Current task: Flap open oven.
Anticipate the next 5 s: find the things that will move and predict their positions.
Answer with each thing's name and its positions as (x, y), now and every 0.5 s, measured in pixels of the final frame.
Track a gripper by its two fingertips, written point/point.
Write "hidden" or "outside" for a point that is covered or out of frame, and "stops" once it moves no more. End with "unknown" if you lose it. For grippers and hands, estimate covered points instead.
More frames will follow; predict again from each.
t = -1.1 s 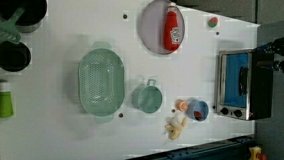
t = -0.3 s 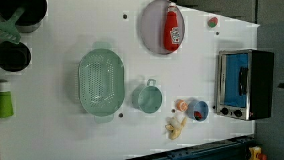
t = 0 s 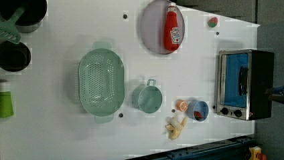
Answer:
blue oven door with black handle: (235, 80) (235, 80) (235, 80) (235, 80) (235, 80) (235, 80) (235, 80) (234, 80) (228, 80) (217, 80) (212, 79)
black robot gripper: (268, 97)/(265, 92) (271, 93)/(268, 90) (275, 86)/(273, 84) (265, 83)/(263, 82) (256, 81)/(254, 80) (248, 83)/(245, 82) (245, 83)/(242, 82) (243, 82)/(239, 81) (230, 80)/(226, 79) (211, 79)/(208, 78) (202, 80)/(199, 79)

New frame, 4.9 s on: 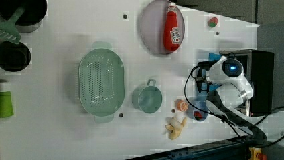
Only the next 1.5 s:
black robot gripper: (202, 80)/(199, 80) (201, 79)/(198, 78) (204, 74)/(201, 72) (206, 71)/(203, 69)

